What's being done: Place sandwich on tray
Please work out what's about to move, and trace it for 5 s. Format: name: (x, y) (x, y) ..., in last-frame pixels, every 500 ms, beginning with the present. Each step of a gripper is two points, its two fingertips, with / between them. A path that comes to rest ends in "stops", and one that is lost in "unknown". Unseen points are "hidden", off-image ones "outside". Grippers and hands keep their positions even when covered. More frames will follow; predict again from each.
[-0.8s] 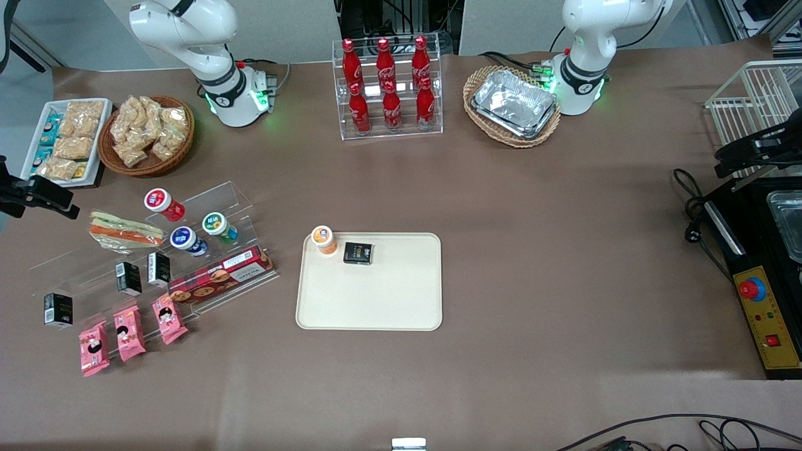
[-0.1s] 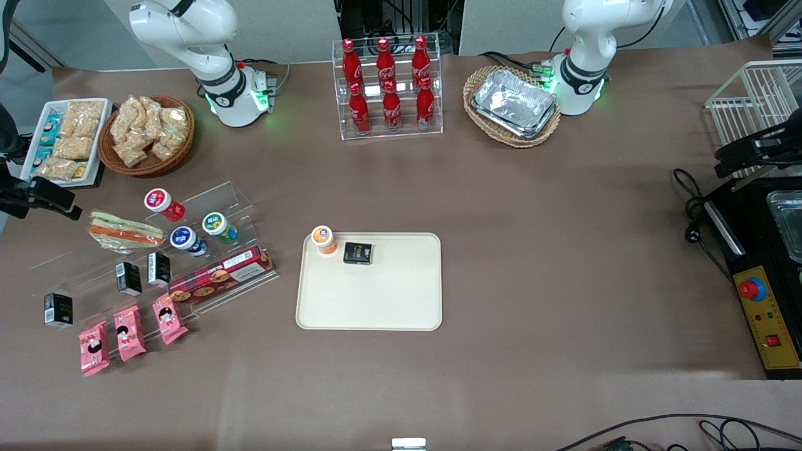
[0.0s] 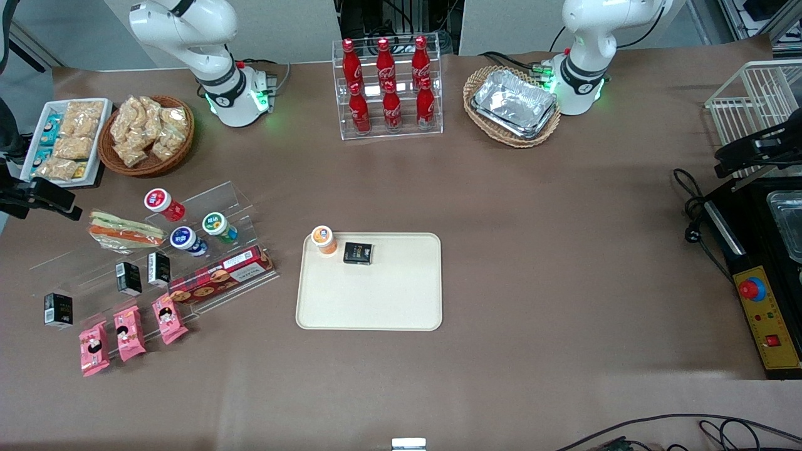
wrapped sandwich: (127, 232) (127, 232) (127, 232) (127, 232) (127, 232) (127, 232) (127, 232) (127, 232) (127, 235) (96, 237) (155, 245)
left gripper: (78, 215)/(74, 207) (60, 227)/(64, 217) (56, 237)/(63, 213) (52, 247)/(62, 208) (55, 252)/(68, 205) (71, 247)/(89, 205) (91, 244)/(112, 206) (107, 247)/(126, 211) (109, 244)/(119, 221) (73, 241)/(82, 223) (131, 250)/(139, 232)

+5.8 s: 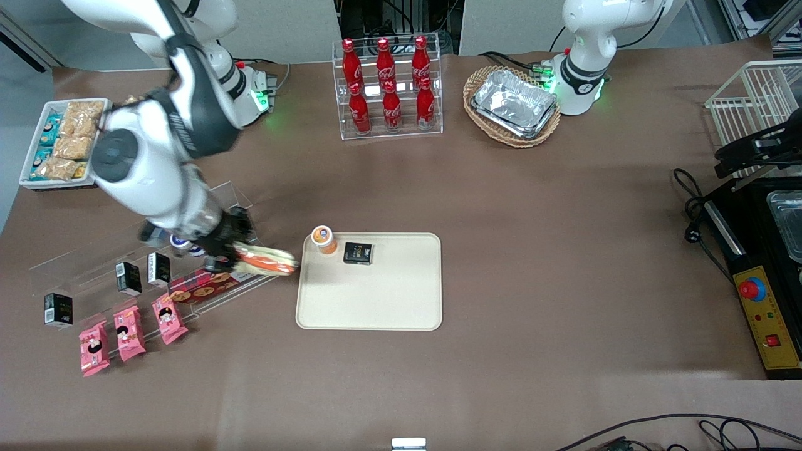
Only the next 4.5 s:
wrapped sandwich: (262, 259) (327, 281) (362, 300) (365, 313) stops
left gripper: (238, 266)/(247, 247) (305, 289)/(314, 270) (342, 309)/(350, 291) (349, 321)/(357, 302) (336, 324)/(346, 298) (313, 328)/(325, 290) (248, 306)/(254, 286) (162, 290)/(164, 281) (108, 265)/(112, 259) (113, 233)/(114, 223)

